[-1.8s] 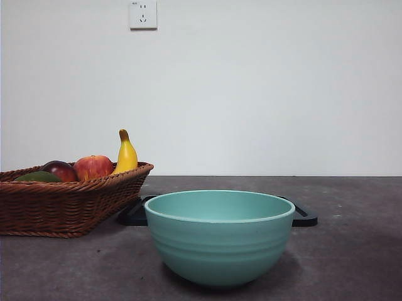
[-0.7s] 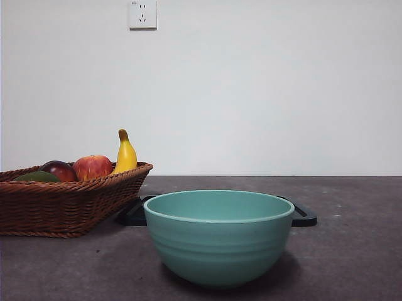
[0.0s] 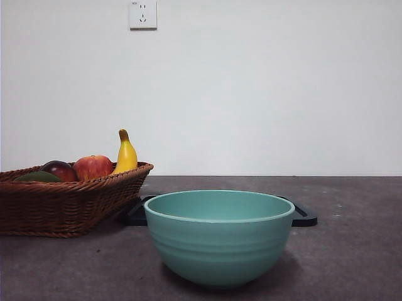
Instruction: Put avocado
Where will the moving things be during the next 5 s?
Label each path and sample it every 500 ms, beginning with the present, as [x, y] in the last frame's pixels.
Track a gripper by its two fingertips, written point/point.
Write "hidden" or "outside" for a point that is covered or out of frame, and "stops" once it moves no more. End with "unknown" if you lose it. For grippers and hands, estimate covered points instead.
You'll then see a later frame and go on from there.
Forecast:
green avocado: [37, 187] [37, 187] [37, 187] [37, 187] [37, 187] [38, 185] [65, 118] [157, 147] [212, 188] [213, 224] [217, 228]
left gripper: outside outside outside [1, 115]/[49, 109] [13, 165]/[58, 161] [28, 200]/[58, 198] [57, 120]/[94, 121] [150, 148]/[190, 149] [207, 189]/[250, 192] [206, 226]/[259, 229] [214, 168]/[272, 156]

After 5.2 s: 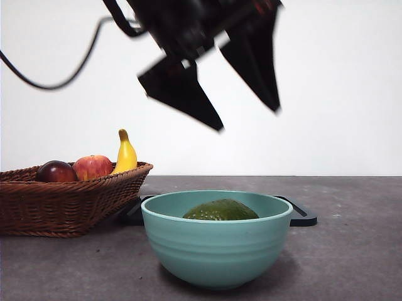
green avocado: [220, 229] [220, 229] [220, 229] [220, 229] [219, 229] [216, 228] [206, 221] [213, 157] [212, 166] [209, 186] [209, 187]
teal bowl: [217, 238] [217, 238] [217, 238] [217, 238] [216, 238] [211, 238] [201, 230] [209, 161] [210, 169] [207, 190] [207, 191]
left gripper: [221, 130]/[278, 112] [77, 26]/[119, 0] outside outside outside outside outside outside outside outside outside
right gripper: outside outside [327, 17]/[367, 62] [266, 105]/[302, 128] [239, 184]/[263, 189] [238, 207]/[247, 209] [234, 204]/[240, 206] [239, 147]/[244, 149] [236, 158]/[240, 160] [234, 145]/[243, 147] [237, 103]/[251, 107]

